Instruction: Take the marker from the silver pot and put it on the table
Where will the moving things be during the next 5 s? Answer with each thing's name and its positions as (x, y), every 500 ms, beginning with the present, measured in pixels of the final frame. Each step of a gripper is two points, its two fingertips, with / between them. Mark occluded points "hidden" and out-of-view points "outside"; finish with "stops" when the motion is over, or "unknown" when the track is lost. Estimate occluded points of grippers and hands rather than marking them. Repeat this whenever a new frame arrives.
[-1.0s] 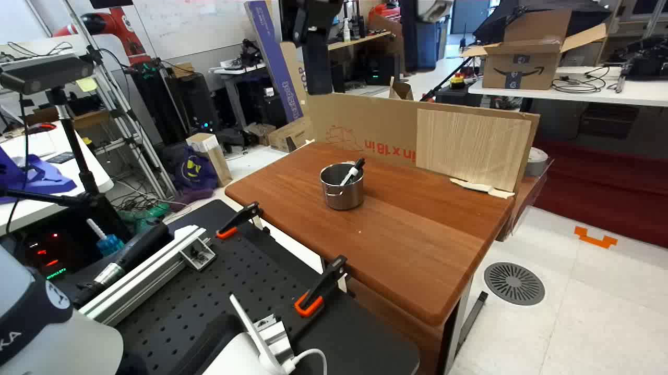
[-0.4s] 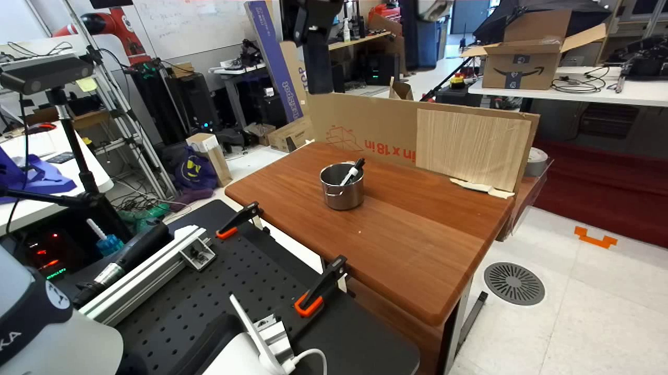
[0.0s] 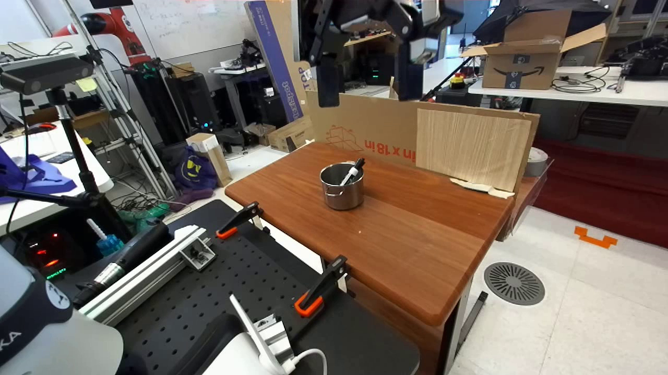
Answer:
black and white marker: (348, 178) (348, 178) (348, 178) (348, 178) (348, 178) (348, 178) (343, 176) (334, 168) (326, 149) (314, 135) (309, 137)
gripper: (411, 100)/(334, 108) (384, 126)/(342, 119) (368, 147)/(340, 138) (370, 161)/(347, 150) (372, 167)/(351, 157) (365, 168)/(358, 164) (364, 164)/(359, 162) (343, 151)/(338, 149) (333, 126)/(328, 125) (318, 113)/(313, 111) (309, 120)/(304, 118)

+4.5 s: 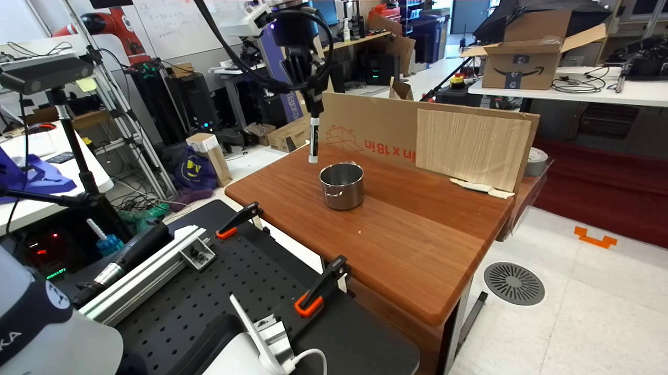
black and white marker: (314, 134) (310, 137) (305, 139) (302, 145) (304, 155) (307, 160) (311, 163) (314, 166) stops
gripper: (319, 112)/(314, 111) (309, 120)/(304, 118) (311, 120)/(306, 118) (310, 128)/(305, 126) (313, 142)/(309, 140) (320, 145)/(316, 143) (327, 152)/(324, 150) (334, 161)/(331, 159) (340, 164)/(334, 160) (345, 160)/(332, 152) (348, 141)/(333, 134)

